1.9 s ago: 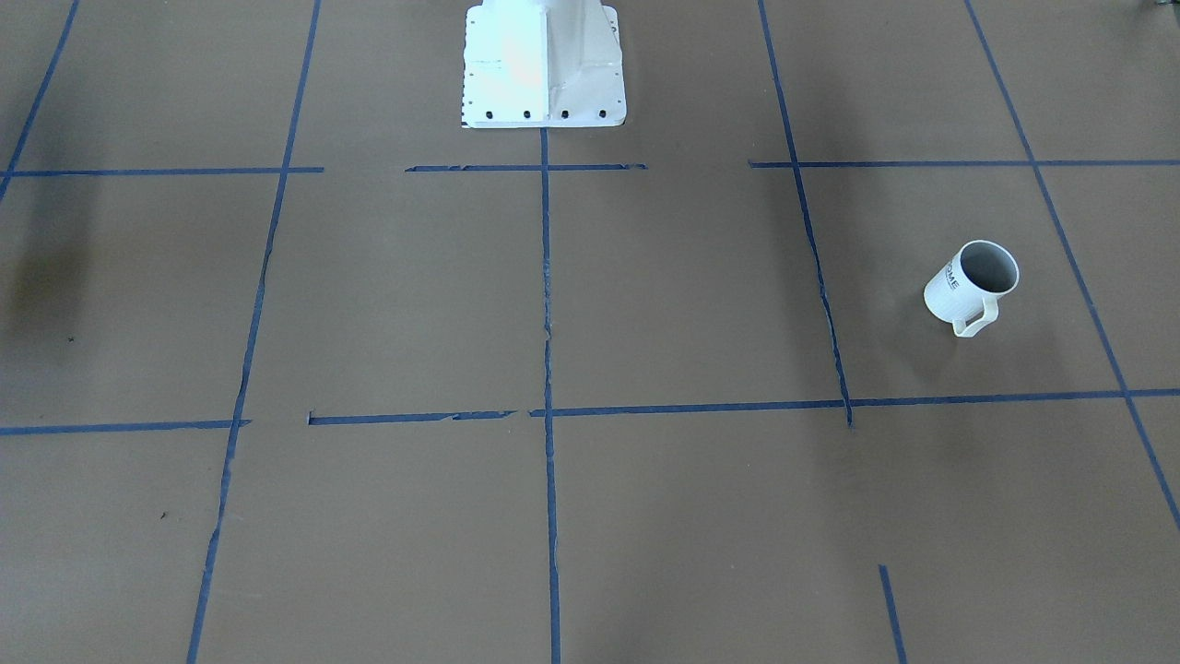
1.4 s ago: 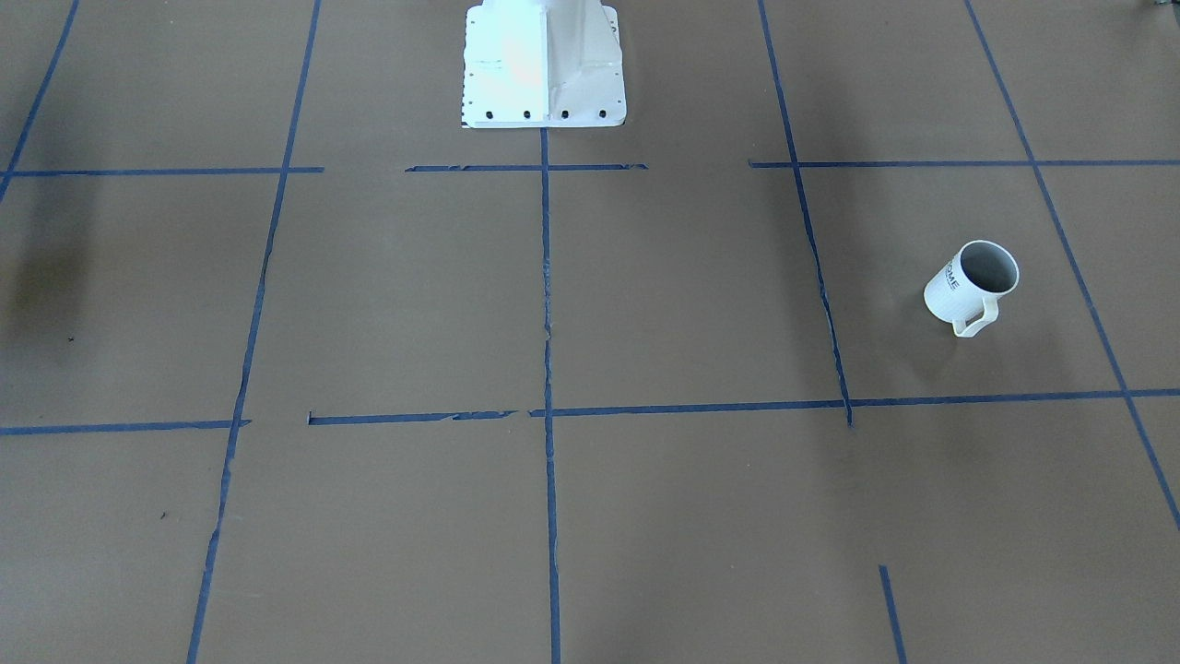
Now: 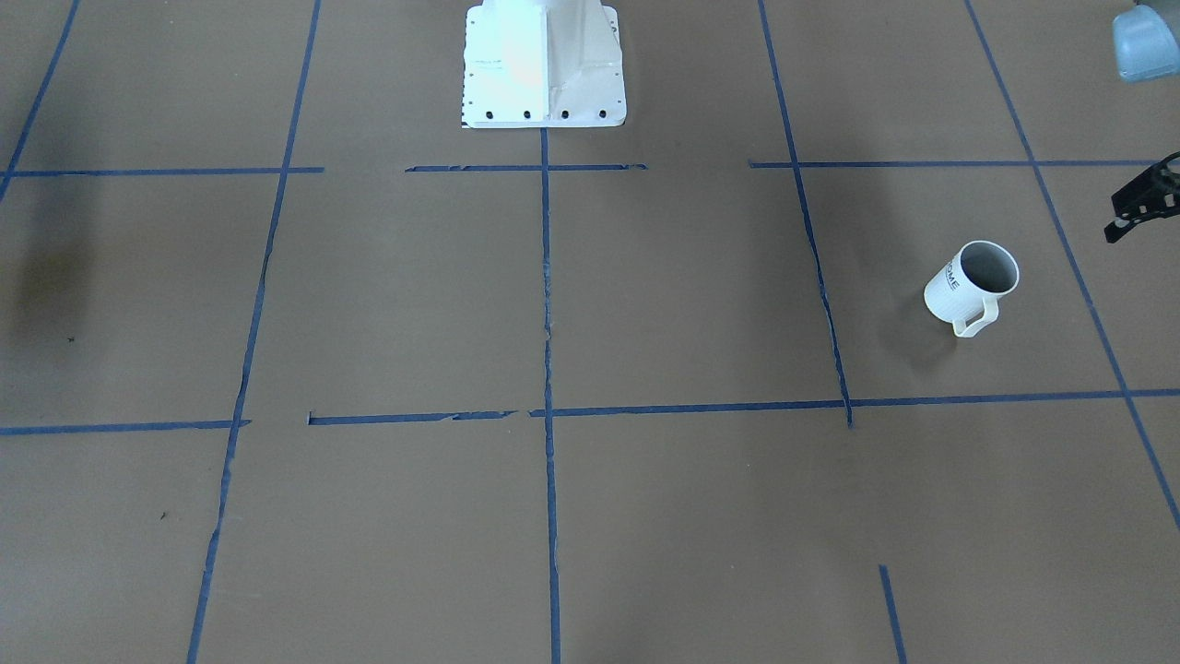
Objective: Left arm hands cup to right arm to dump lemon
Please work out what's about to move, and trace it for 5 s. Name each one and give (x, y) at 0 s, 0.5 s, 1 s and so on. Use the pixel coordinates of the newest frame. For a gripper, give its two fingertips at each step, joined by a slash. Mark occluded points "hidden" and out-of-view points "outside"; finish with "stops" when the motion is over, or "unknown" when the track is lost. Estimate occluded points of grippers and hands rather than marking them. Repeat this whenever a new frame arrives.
white mug: (970, 286) (970, 286) (970, 286) (969, 286) (968, 286) (910, 294) (823, 306) (743, 315) (671, 319) (614, 321) (583, 320)
yellow-green lemon: hidden hidden hidden hidden hidden hidden hidden (740, 317) (667, 320) (608, 322) (576, 321)
robot's left gripper: outside/(1110, 238) (1082, 272)/(1016, 265) (1052, 275)/(990, 270) (1022, 277)/(1002, 276) (1011, 274)/(1009, 274) (995, 281)/(992, 281) (913, 298)/(911, 298) (768, 294)/(766, 294) (697, 292)/(695, 292) (645, 302)/(643, 303) (614, 299)/(612, 300)
robot's right gripper: outside outside outside outside outside outside (2, 272)/outside (179, 295)/(109, 355) (330, 292)/(265, 349) (462, 260)/(405, 315) (527, 241)/(472, 289)

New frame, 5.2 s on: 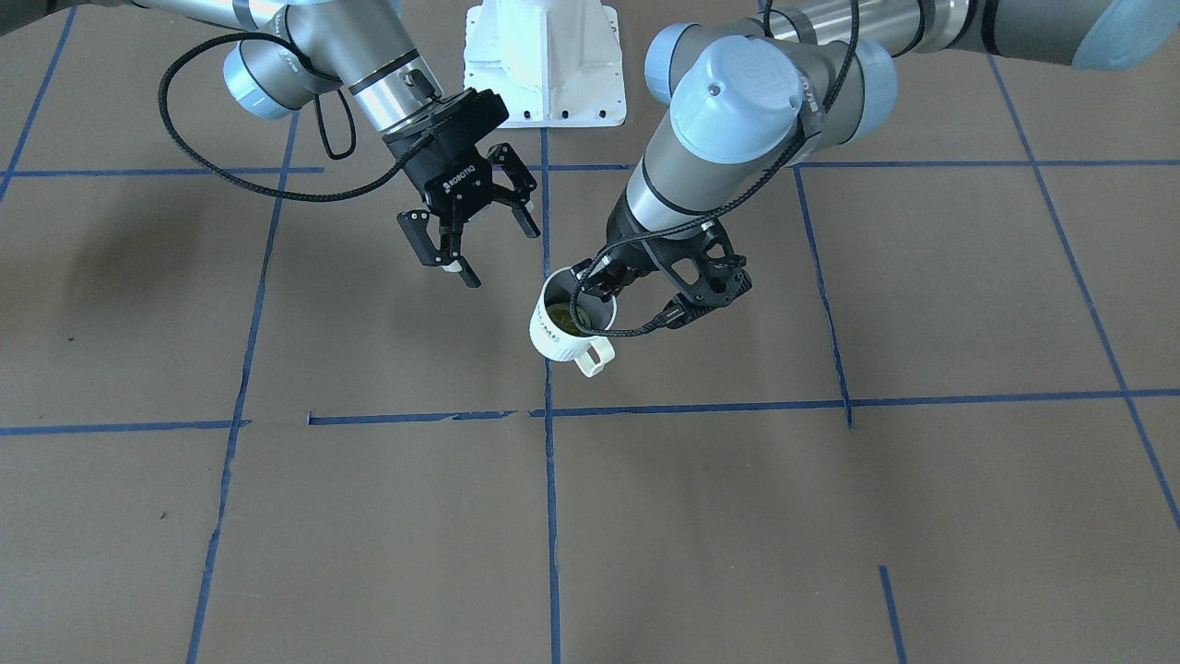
white mug: (572, 319) (550, 291) (532, 268) (523, 256) (518, 251) (518, 251) (516, 253) (497, 261) (375, 274) (253, 287) (150, 281)
yellow-green lemon: (564, 321) (544, 293) (527, 270) (517, 257) (513, 251) (514, 252) (511, 256) (494, 263) (379, 277) (264, 291) (205, 299)
robot's left gripper: (607, 294)/(605, 295) (588, 273)/(586, 274) (569, 242)/(566, 243) (559, 229)/(557, 230) (558, 226)/(555, 227) (557, 223)/(553, 225) (593, 197)/(533, 217) (663, 222)/(597, 238) (724, 245)/(658, 252) (757, 250)/(687, 248) (750, 248)/(679, 245)
robot's right gripper: (534, 238)/(479, 285) (538, 235)/(483, 281) (539, 235)/(484, 280) (539, 234)/(485, 279) (539, 234)/(485, 279) (538, 238)/(491, 278) (534, 241)/(486, 280) (522, 251)/(473, 289) (437, 297)/(378, 331) (310, 304)/(237, 333) (174, 263)/(95, 291)

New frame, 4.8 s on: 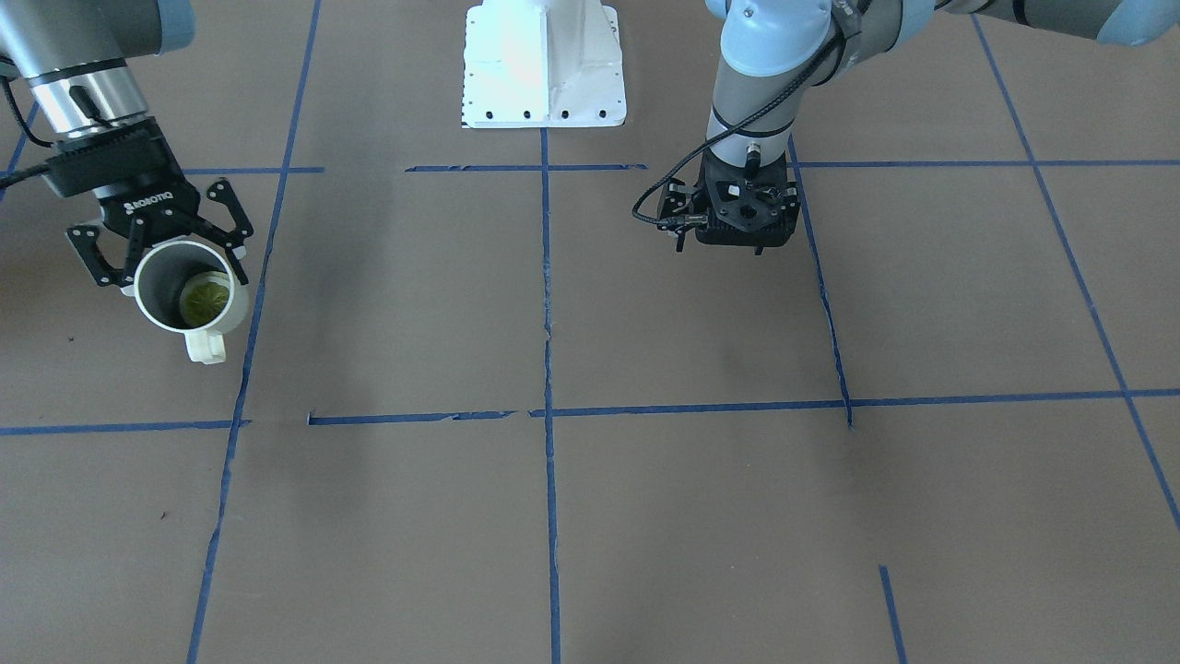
white mug: (190, 293) (108, 268) (27, 244) hidden hidden hidden hidden hidden hidden hidden hidden
robot's left gripper: (754, 250)/(683, 247) (743, 246)/(672, 246) (734, 245)/(664, 246) (729, 241)/(659, 242) stops
robot's right gripper: (240, 287)/(162, 316) (117, 243)/(39, 270) (29, 233)/outside outside outside outside outside outside outside outside outside

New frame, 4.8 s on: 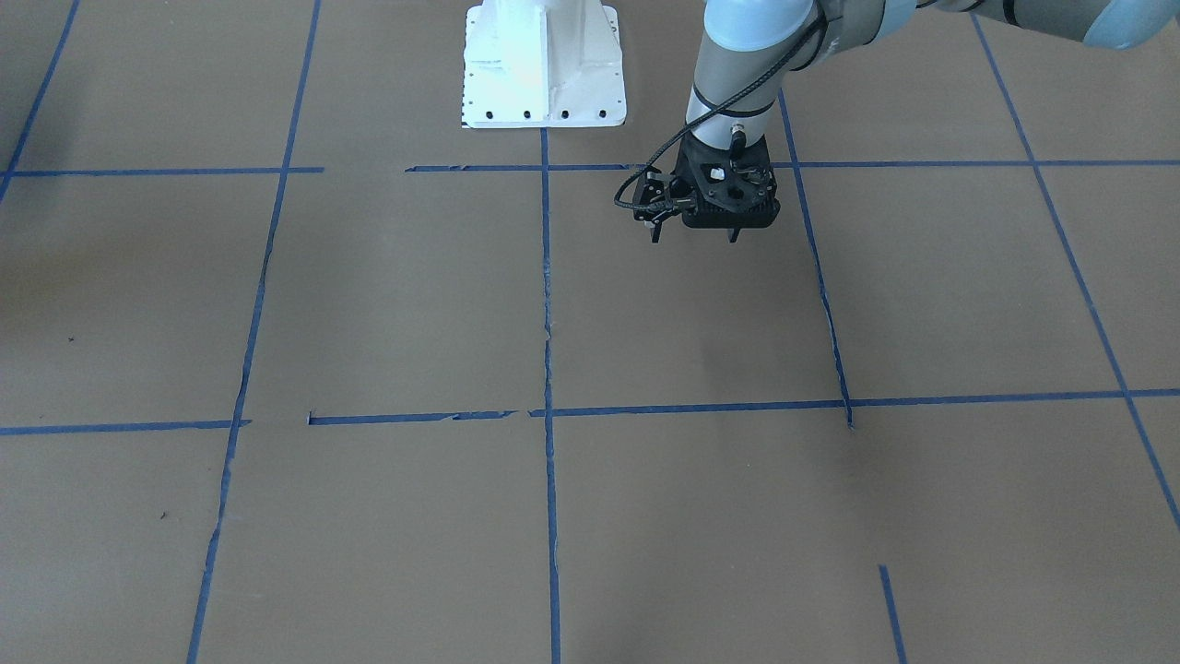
white mug: hidden hidden hidden hidden hidden (304, 384) (367, 367) (488, 337) (546, 301) (562, 284) (575, 271)
robot's left gripper: (728, 238)/(658, 238) (728, 237)/(658, 237) (729, 235)/(659, 235) (729, 235)/(659, 234) (721, 230)/(651, 229) (701, 218)/(633, 213) (705, 225)/(639, 231) (697, 234)/(634, 254) (690, 243)/(626, 264) (679, 239)/(613, 259) (663, 237)/(597, 257)
robot's right gripper: outside outside outside outside outside (233, 366)/(167, 405) (426, 364)/(369, 400) (518, 334)/(463, 366) (567, 292)/(515, 319) (585, 273)/(534, 299) (596, 264)/(546, 292)

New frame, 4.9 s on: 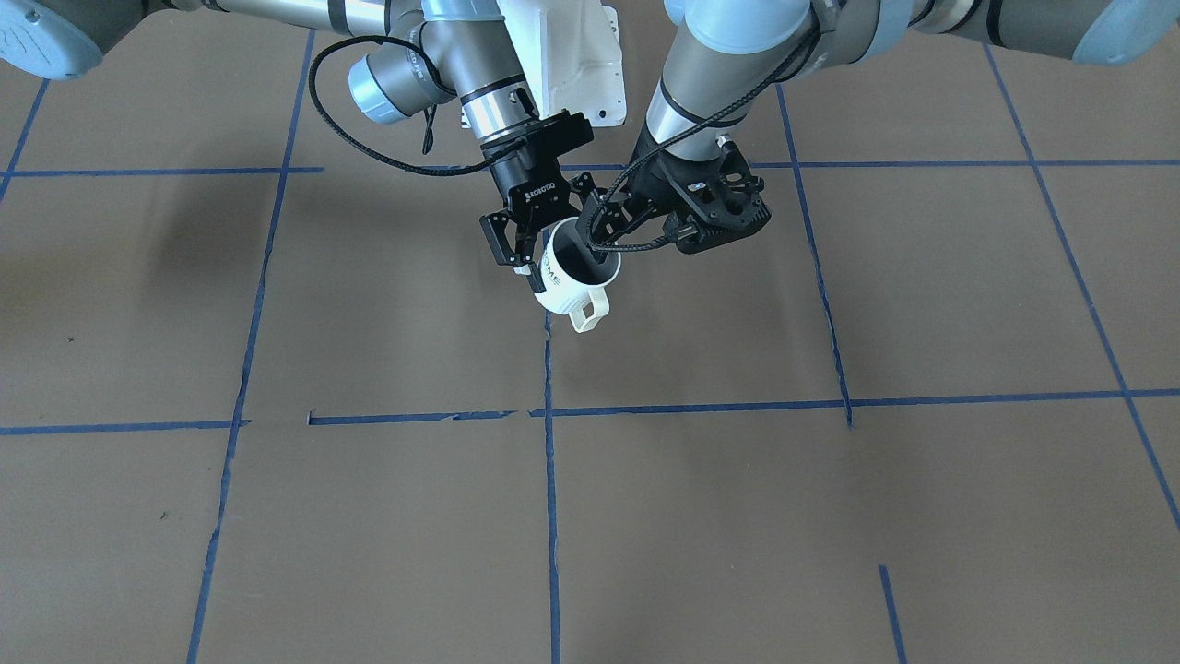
white mug: (575, 271) (576, 270) (577, 270) (577, 269) (577, 269) (578, 270) (586, 279) (595, 288) (622, 299) (718, 320) (807, 314)
robot's left gripper: (666, 237)/(600, 257) (656, 236)/(593, 255) (642, 239)/(602, 251) (635, 241)/(602, 251) (626, 246)/(602, 253) (621, 248)/(605, 253) (615, 251)/(613, 252) (619, 256)/(616, 257) (645, 279)/(642, 280) (739, 303)/(736, 304) (869, 312)/(866, 312)
robot's right gripper: (596, 265)/(545, 292) (597, 264)/(547, 291) (598, 263)/(548, 290) (599, 263)/(548, 290) (599, 262)/(548, 289) (599, 261)/(549, 288) (602, 252)/(545, 281) (602, 250)/(546, 279) (603, 249)/(547, 278) (608, 240)/(551, 270) (587, 260)/(527, 293)

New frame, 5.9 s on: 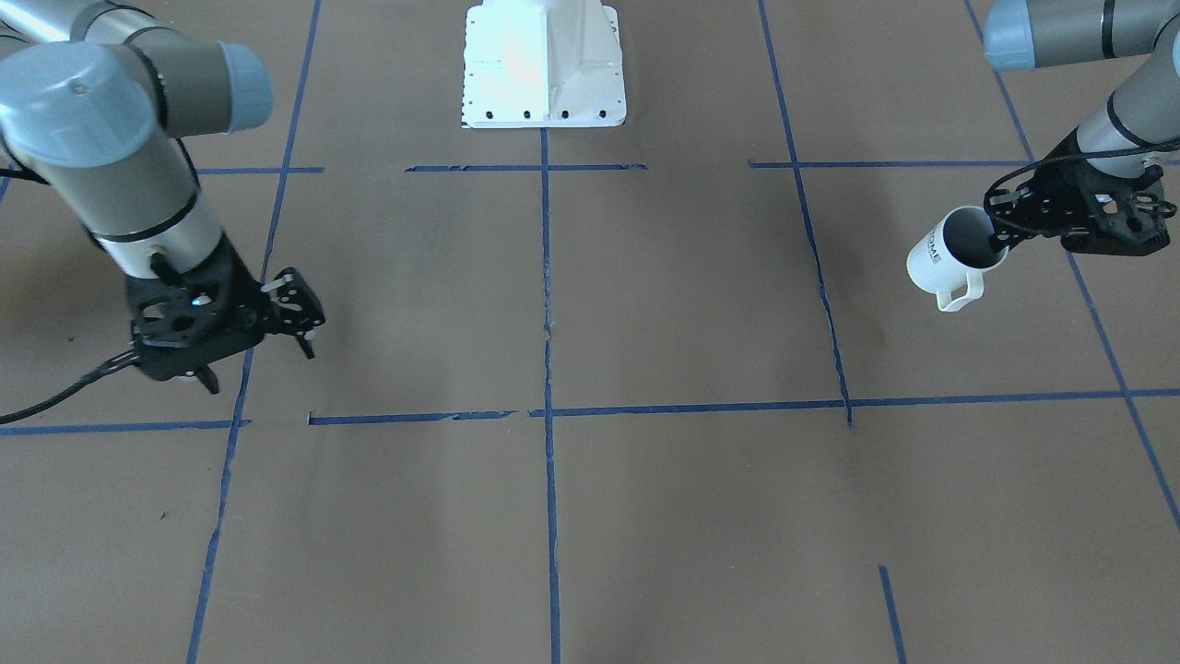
white mug: (955, 255) (966, 268) (974, 282) (977, 295) stops
robot's left gripper: (997, 247)/(995, 247) (1010, 248)/(1007, 248) (1015, 277)/(1012, 277) (1017, 284)/(1015, 284) (1023, 290)/(1010, 289) (1097, 286)/(1036, 279) outside/(1171, 236) outside outside outside outside
robot's right gripper: (307, 353)/(221, 386) (83, 354)/outside outside outside outside outside outside outside outside outside outside

